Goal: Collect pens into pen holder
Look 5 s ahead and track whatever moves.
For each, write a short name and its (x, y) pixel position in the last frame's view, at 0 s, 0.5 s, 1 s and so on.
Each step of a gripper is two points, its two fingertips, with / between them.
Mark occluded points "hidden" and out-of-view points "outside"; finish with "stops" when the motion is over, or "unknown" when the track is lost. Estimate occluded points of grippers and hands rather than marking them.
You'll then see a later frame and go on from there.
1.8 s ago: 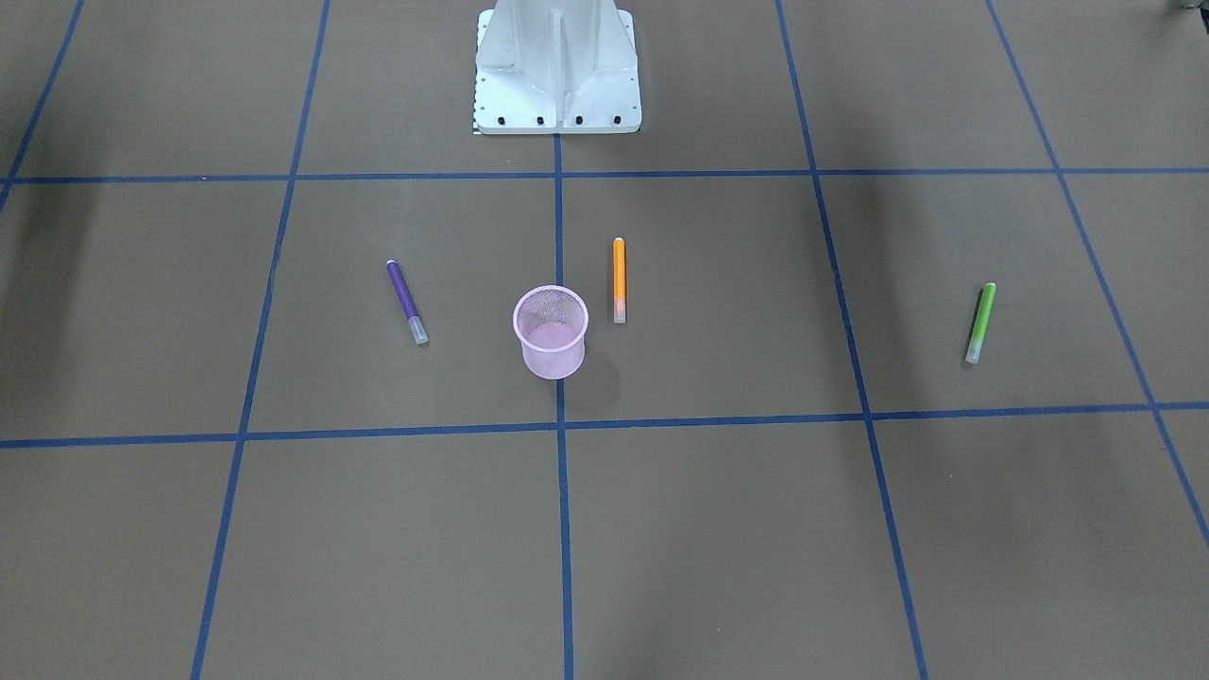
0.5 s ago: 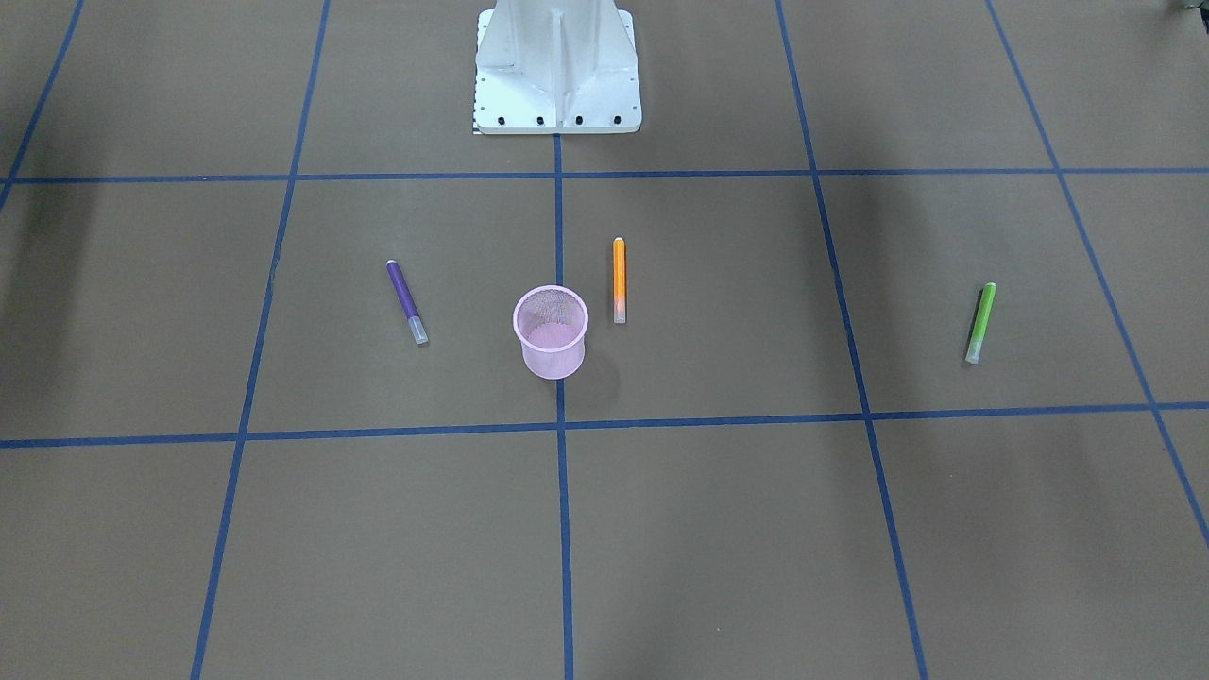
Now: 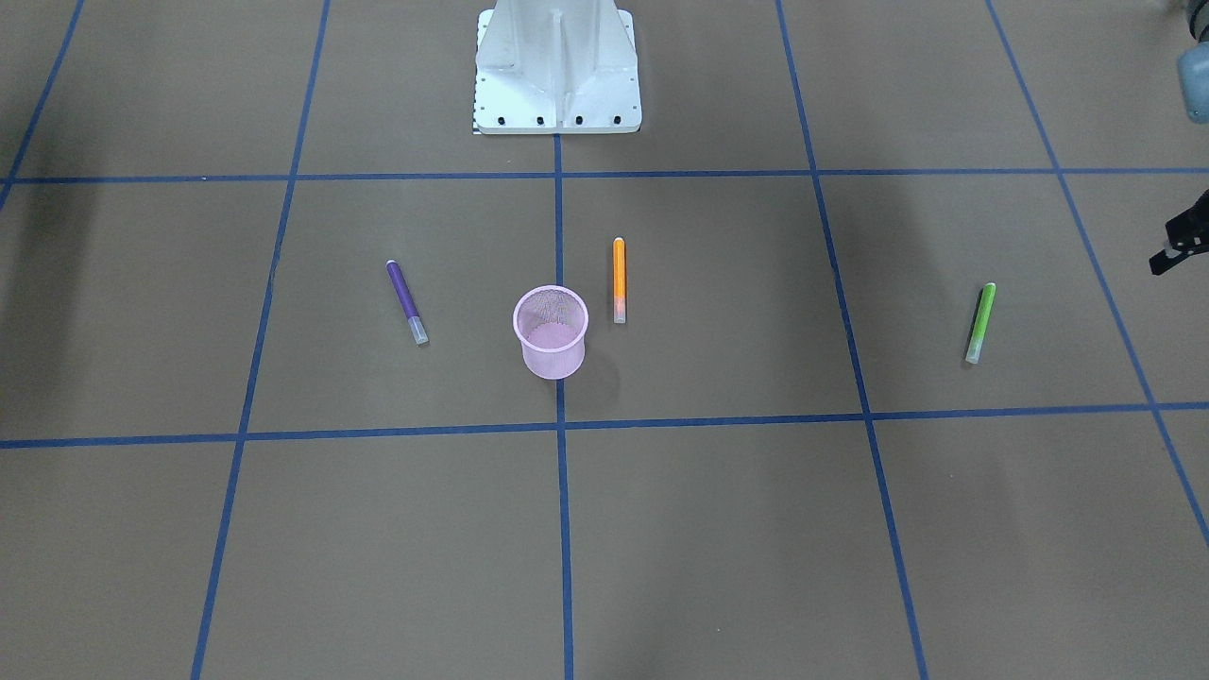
robot's left gripper: outside/(1153, 272) (1177, 311)/(1103, 286) (1111, 323)/(1039, 301) (1057, 330)/(991, 311) (1027, 341)/(965, 324) (1002, 343)/(947, 327) (993, 346)/(950, 333) (994, 346)/(955, 335) (991, 345)/(959, 336) (980, 340)/(969, 337) (973, 339)/(962, 336)

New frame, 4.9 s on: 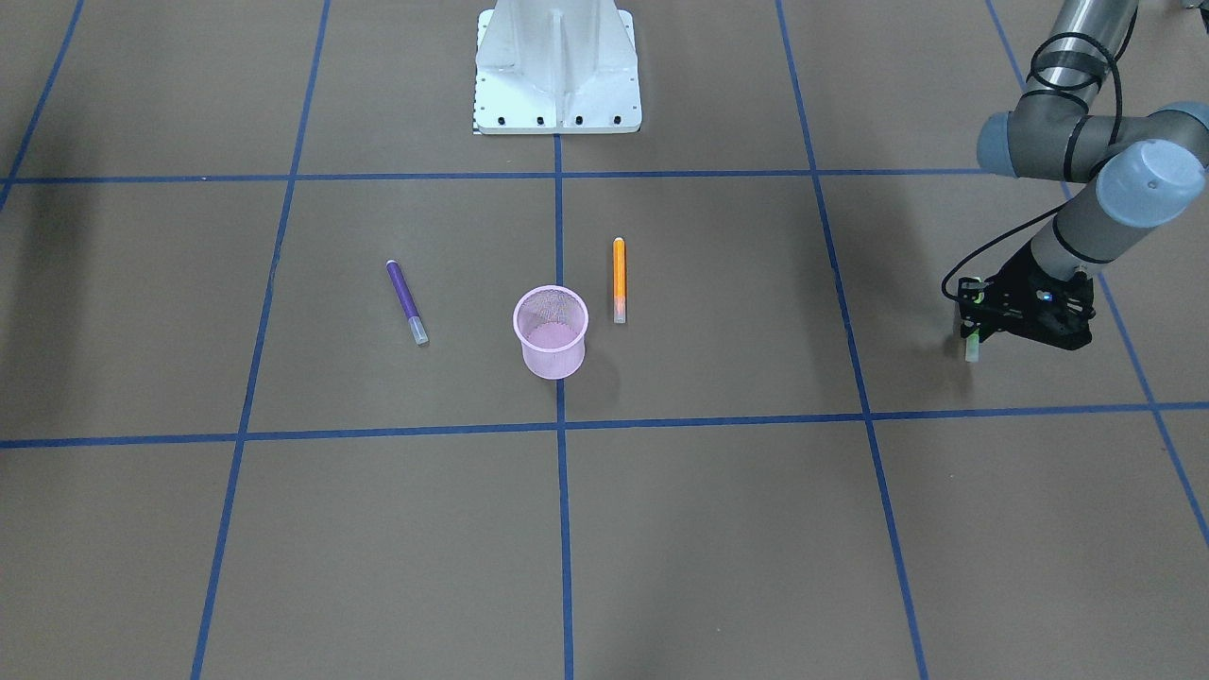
green pen: (975, 325) (962, 337) (950, 349) (925, 359) (870, 366) (828, 370) (810, 368) (802, 367) stops
robot's left gripper: (975, 339)/(964, 336) (994, 343)/(982, 339) (969, 360)/(955, 355) (944, 383)/(928, 377) (899, 396)/(882, 389) (827, 390)/(811, 382) (805, 386)/(789, 378) stops

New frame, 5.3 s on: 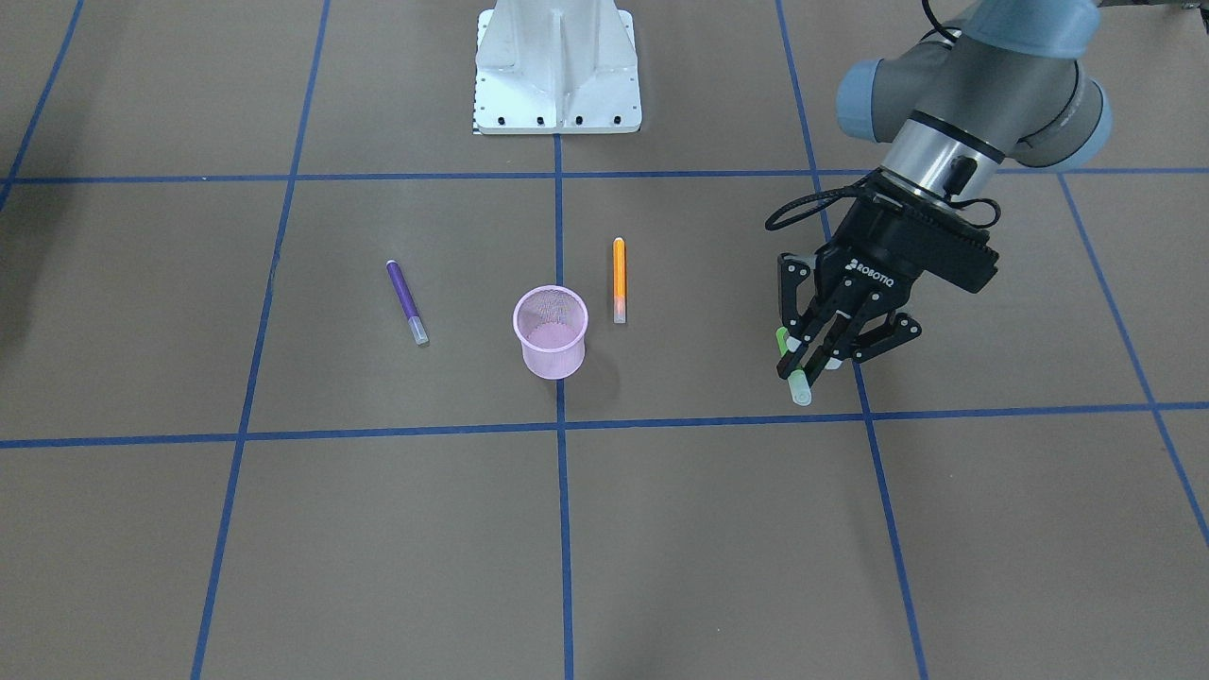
green pen: (793, 366) (739, 348) (673, 334) (602, 321) (546, 315) (544, 327) stops
robot's left gripper: (799, 386)/(784, 379) (766, 380)/(751, 372) (675, 337)/(661, 327) (585, 311)/(573, 300) (538, 334)/(526, 323) (541, 350)/(530, 341) (548, 355)/(534, 343) (564, 356)/(513, 312) (584, 365)/(523, 325) (640, 322)/(567, 299) (672, 301)/(602, 290)

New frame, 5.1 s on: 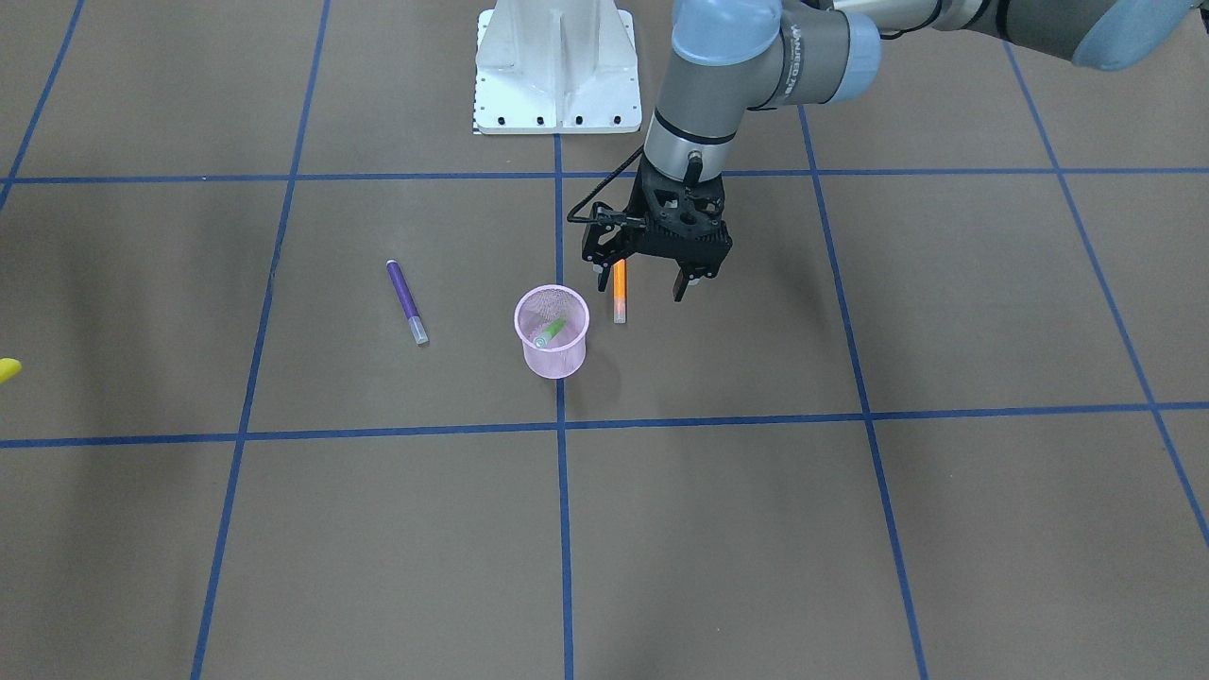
orange pen: (620, 280) (620, 280) (620, 280) (620, 280) (620, 280) (620, 280) (620, 280) (620, 280) (618, 280) (616, 280) (646, 299)
yellow pen: (2, 372) (36, 377) (70, 381) (104, 385) (112, 385) (121, 385) (130, 386) (142, 387) (145, 387) (145, 387) (230, 368)
robot's left gripper: (673, 298)/(604, 289) (666, 293)/(603, 287) (657, 292)/(604, 287) (650, 289)/(603, 285) (645, 287)/(600, 283) (643, 287)/(601, 283) (641, 286)/(601, 282) (635, 284)/(599, 280) (631, 284)/(602, 281) (621, 281)/(609, 281) (619, 279)/(606, 278)
robot's right gripper: (0, 406)/outside (81, 400)/(64, 411) (106, 394)/(90, 404) (114, 391)/(97, 402) (114, 392)/(97, 402) (128, 390)/(112, 400) (153, 389)/(137, 400) (157, 390)/(141, 401) (157, 391)/(142, 402) (158, 390)/(142, 401) (177, 387)/(161, 398)

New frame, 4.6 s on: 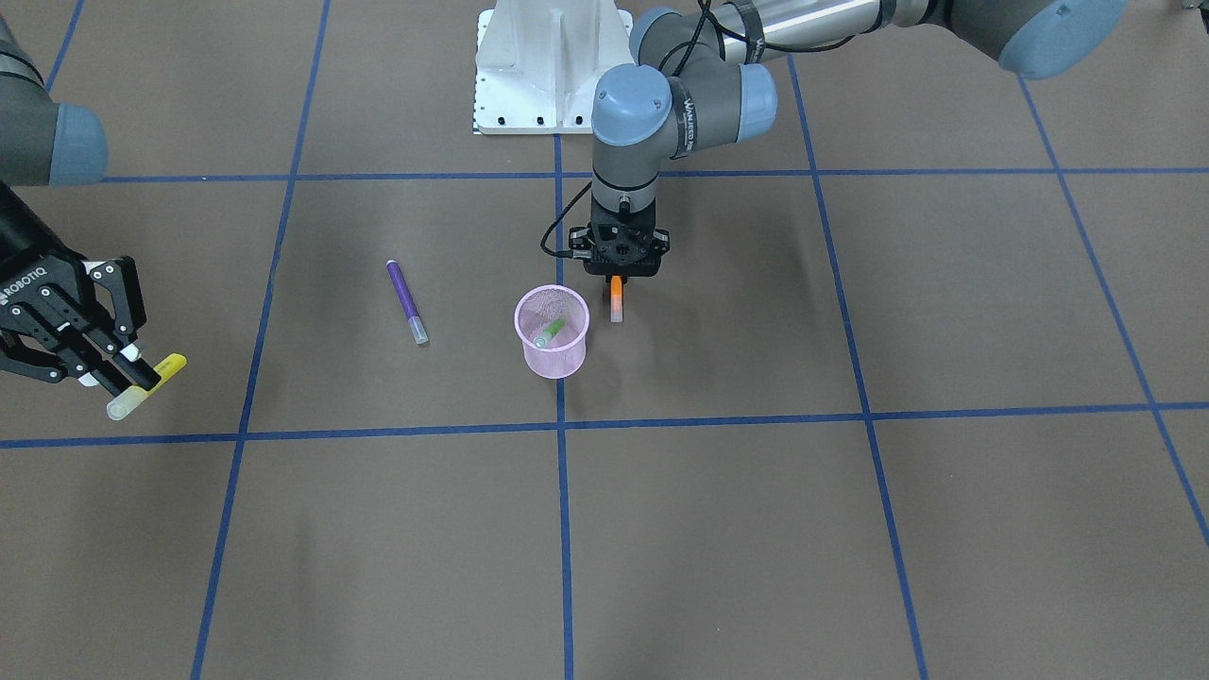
orange pen: (616, 280) (654, 304) (691, 328) (731, 351) (767, 368) (773, 373) (776, 378) (777, 378) (778, 379) (780, 379) (746, 357)
yellow pen: (145, 387) (252, 363) (358, 340) (457, 316) (529, 301) (554, 312) (557, 316) (558, 319) (555, 327) (552, 335) (552, 336)
robot's left gripper: (621, 280)/(609, 280) (625, 284)/(613, 283) (673, 310)/(659, 310) (732, 345)/(717, 345) (769, 360)/(754, 360) (772, 364)/(758, 364) (775, 370)/(761, 370) (776, 371)/(762, 371) (766, 373)/(752, 372) (784, 388)/(769, 385) (729, 366)/(715, 362)
robot's right gripper: (158, 390)/(142, 401) (191, 385)/(175, 396) (310, 356)/(295, 368) (478, 310)/(465, 320) (543, 300)/(531, 310) (563, 312)/(551, 321) (565, 314)/(554, 322) (574, 308)/(547, 327) (585, 294)/(537, 328) (559, 298)/(497, 342) (447, 330)/(377, 359)

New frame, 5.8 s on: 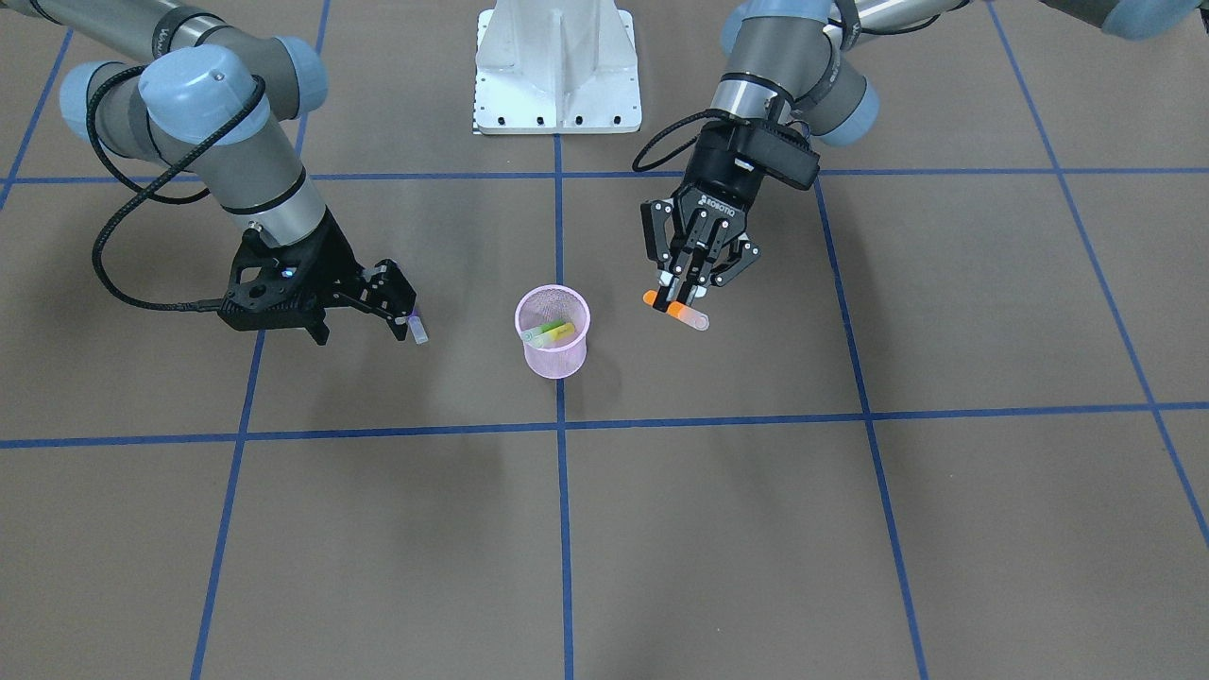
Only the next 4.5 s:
orange pen: (676, 310) (639, 301) (602, 293) (577, 288) (580, 292) (583, 295) stops
robot's left gripper: (667, 314)/(653, 308) (613, 280)/(599, 272) (579, 295)/(566, 288) (575, 299)/(562, 292) (578, 305)/(565, 297) stops
robot's right gripper: (404, 336)/(333, 340) (409, 335)/(340, 338) (423, 337)/(356, 345) (433, 317)/(370, 333) (430, 304)/(379, 318) (427, 303)/(385, 316) (423, 306)/(387, 318) (419, 308)/(392, 318) stops

